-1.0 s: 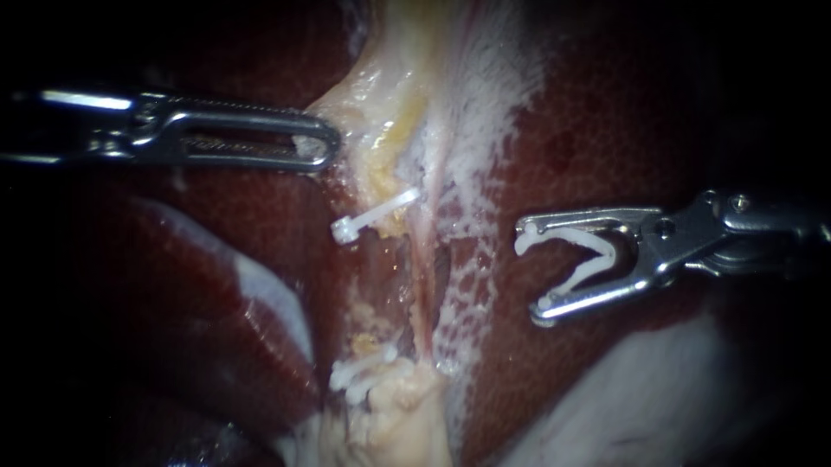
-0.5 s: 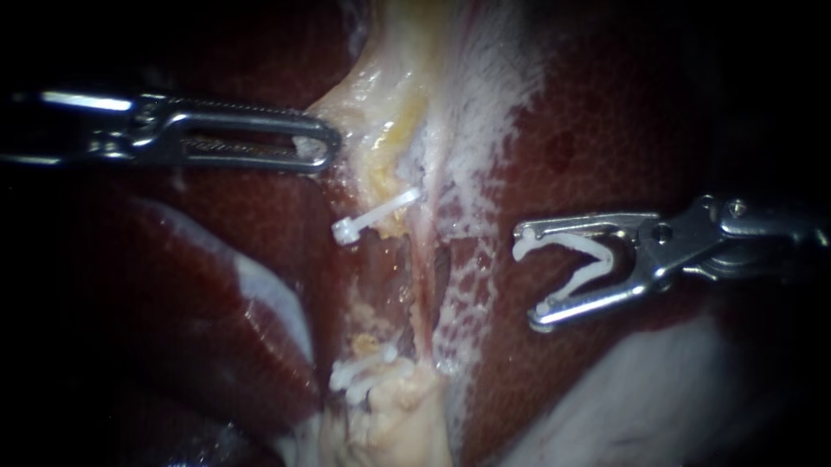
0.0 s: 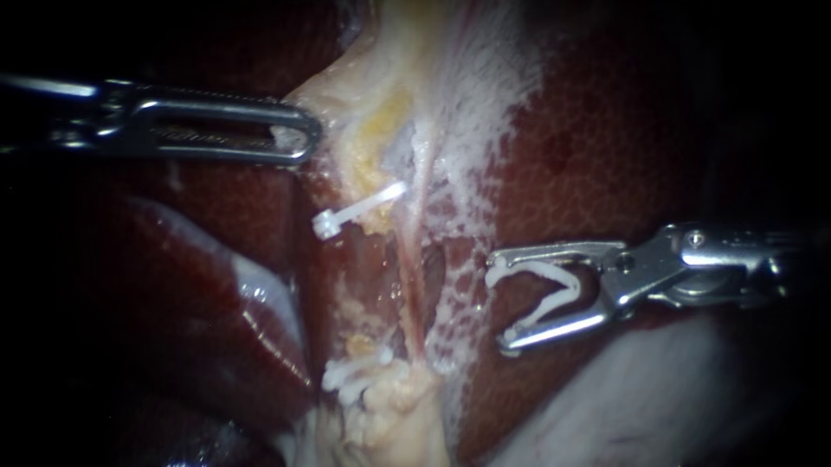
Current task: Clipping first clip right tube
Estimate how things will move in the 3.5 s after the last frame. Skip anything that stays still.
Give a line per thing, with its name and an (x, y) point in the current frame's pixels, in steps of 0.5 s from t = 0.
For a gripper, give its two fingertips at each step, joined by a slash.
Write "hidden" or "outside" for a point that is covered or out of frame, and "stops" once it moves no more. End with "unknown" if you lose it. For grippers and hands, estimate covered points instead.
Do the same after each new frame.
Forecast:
white surgical clip: (535, 297) (490, 311) (460, 328) (451, 345) (446, 363) (442, 373) stops
right gripper: (490, 259)/(503, 349) (447, 276)/(456, 362) (422, 295)/(429, 378) (411, 314)/(422, 396) (403, 333)/(419, 413) (398, 349)/(415, 419) (397, 359)/(408, 406) (396, 367)/(403, 396)

